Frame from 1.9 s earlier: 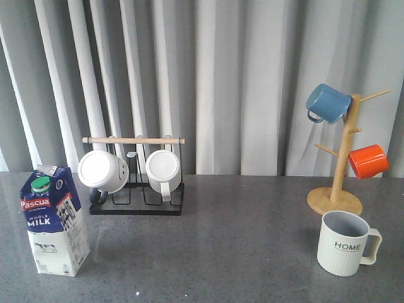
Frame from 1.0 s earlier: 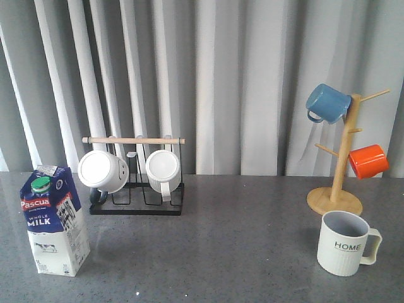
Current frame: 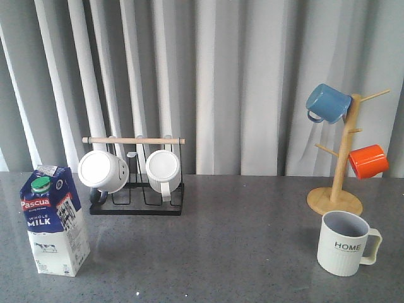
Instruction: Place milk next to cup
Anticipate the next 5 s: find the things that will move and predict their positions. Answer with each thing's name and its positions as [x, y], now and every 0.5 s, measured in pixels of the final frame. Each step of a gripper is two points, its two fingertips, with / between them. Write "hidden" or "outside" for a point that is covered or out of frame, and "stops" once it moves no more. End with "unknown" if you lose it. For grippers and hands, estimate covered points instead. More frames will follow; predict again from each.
white HOME mug: [348, 244] [348, 244] [348, 244] [348, 244] [348, 244] [348, 244] [348, 244] [350, 244] [335, 237] [265, 239] [225, 248]
robot's left gripper: outside outside outside/[8, 177] stops
robot's right gripper: outside outside outside outside outside outside [395, 256]/outside [384, 253]/outside [377, 250]/[379, 250] [286, 242]/[287, 242] [252, 256]/[254, 256]

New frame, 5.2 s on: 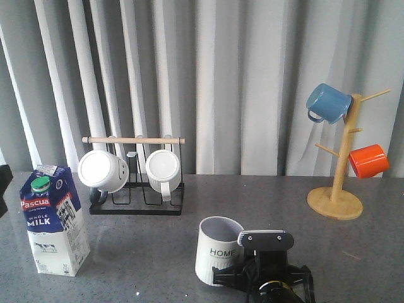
robot's left gripper: outside/[8, 175] outside/[8, 175] outside/[8, 175] outside/[8, 175] outside/[8, 175] outside/[8, 175] outside/[8, 175] outside/[8, 175] outside/[27, 155] [20, 166]/[59, 161] [34, 183]/[71, 179]
robot's right gripper: [252, 255]/[254, 255] [245, 253]/[257, 253] [253, 269]/[267, 268] [265, 261]/[280, 259] [321, 197]/[339, 193] outside outside stops

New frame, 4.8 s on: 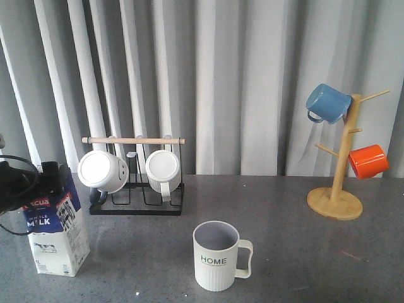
blue and white milk carton: [56, 221] [56, 220] [62, 216] [73, 206] [97, 199] [110, 216] [144, 228] [158, 233] stops
robot's left gripper: [30, 175]/[67, 170] [38, 189]/[70, 185] [46, 191]/[63, 188] [45, 191]/[63, 189] [85, 168]/[103, 167] [106, 187]/[126, 184] [144, 194]/[163, 193] [152, 200]/[171, 199] stops

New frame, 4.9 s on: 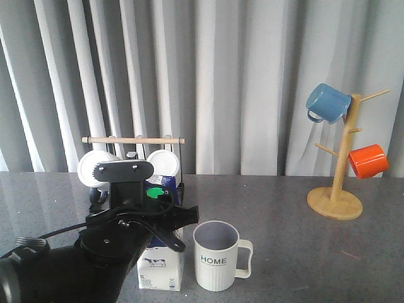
robot's left gripper: [154, 202]/[173, 201] [153, 205]/[177, 203] [145, 204]/[184, 201] [111, 127]/[122, 125] [107, 110]/[107, 110] [158, 122]/[158, 122] [121, 234]/[121, 234] outside outside outside outside

